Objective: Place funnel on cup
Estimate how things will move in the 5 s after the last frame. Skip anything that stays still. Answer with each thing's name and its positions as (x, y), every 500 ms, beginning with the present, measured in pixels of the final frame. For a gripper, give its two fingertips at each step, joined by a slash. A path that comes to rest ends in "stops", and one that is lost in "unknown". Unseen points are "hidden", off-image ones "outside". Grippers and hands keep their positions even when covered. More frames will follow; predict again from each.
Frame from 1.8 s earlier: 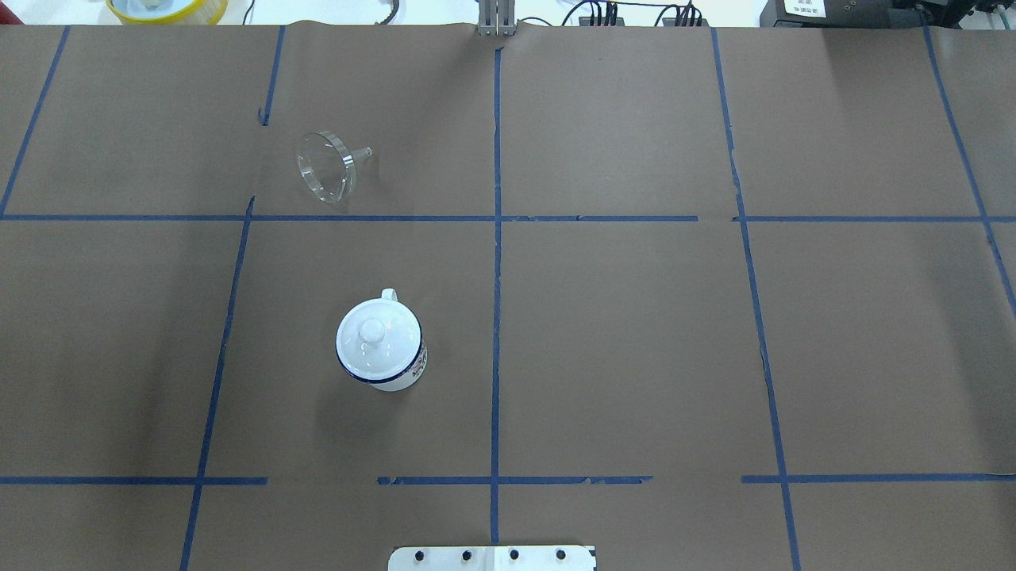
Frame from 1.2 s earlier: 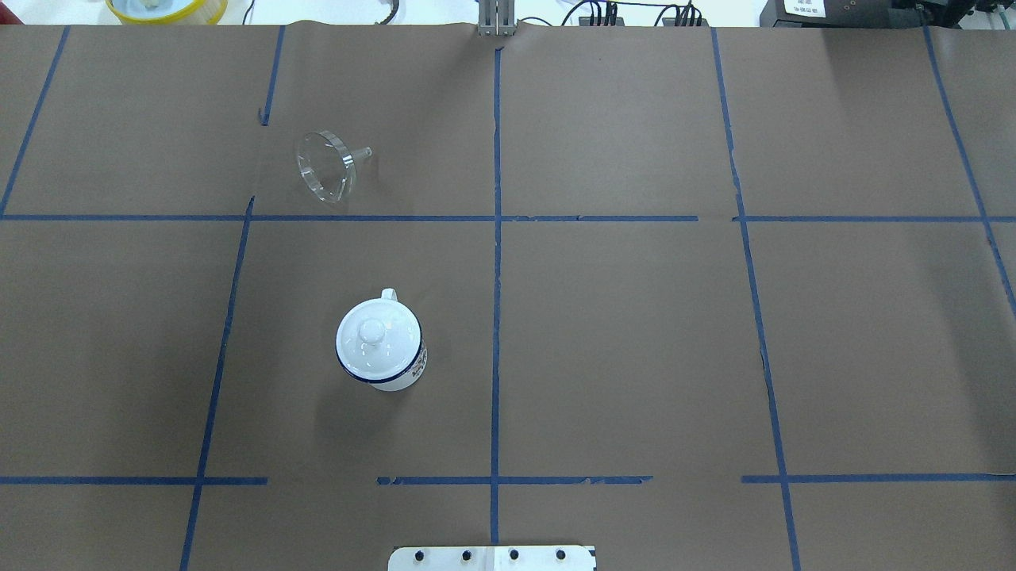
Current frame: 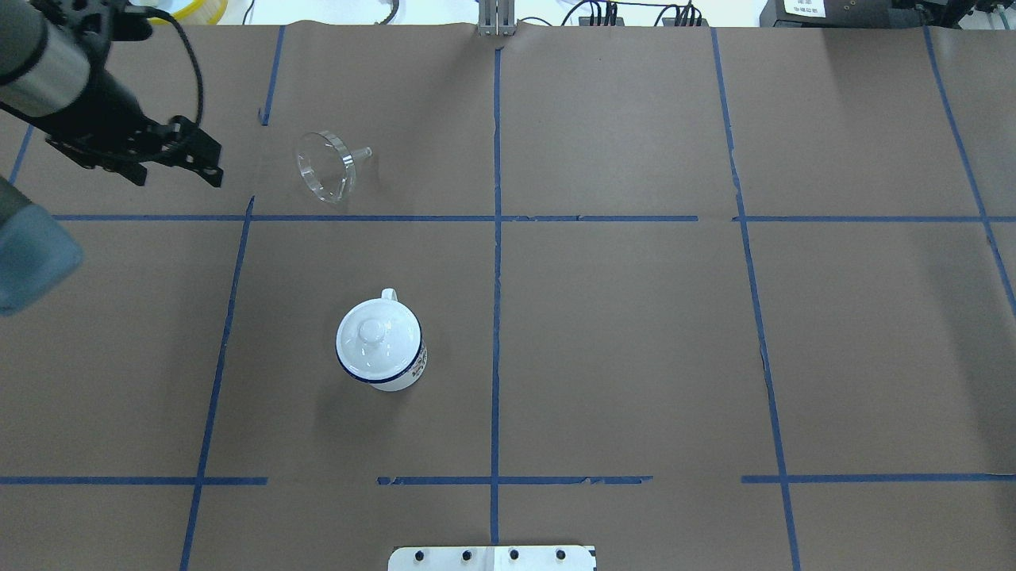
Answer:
white round lid with knob: (378, 338) (378, 338) (378, 338) (378, 338) (378, 338) (377, 337) (372, 334) (330, 310) (281, 310) stops
robot's left gripper: (150, 181)/(220, 183) (280, 263)/(353, 254) (330, 323)/(401, 310) (338, 337)/(404, 327) (343, 339)/(400, 330) (349, 338)/(395, 331) (356, 337)/(383, 333) (314, 301)/(342, 297) (250, 311)/(277, 309) stops

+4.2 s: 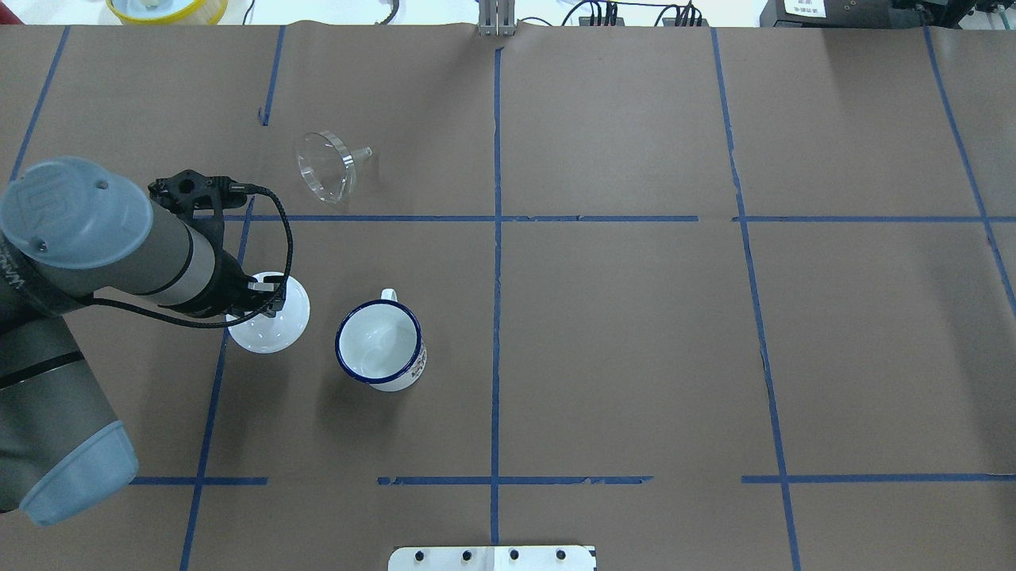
clear glass funnel: (332, 165) (332, 165) (332, 165) (332, 165) (332, 165) (332, 165) (332, 165) (337, 160) (339, 150) (331, 124) (306, 161)
robot's left gripper: (246, 311)/(272, 310) (249, 310)/(272, 309) (243, 308)/(278, 308) (226, 269)/(291, 266) (275, 225)/(332, 199) (308, 191)/(344, 147) (316, 153)/(340, 104) (326, 143)/(344, 106) (347, 120)/(348, 116) (341, 83)/(342, 79) (320, 101)/(322, 98)

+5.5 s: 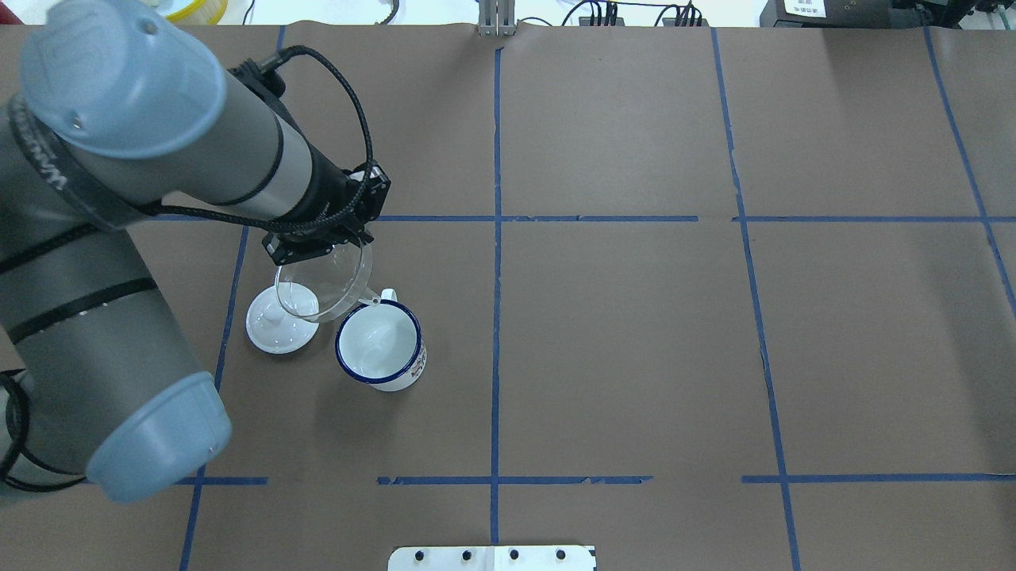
clear glass funnel: (324, 279) (345, 302) (361, 317) (373, 335) stops
robot's left gripper: (362, 237)/(365, 235) (385, 275)/(388, 274) (394, 290)/(397, 288) (397, 314)/(408, 309) (367, 332)/(431, 306) (365, 297)/(437, 274) (295, 202)/(370, 195) (145, 138)/(220, 144) outside outside outside

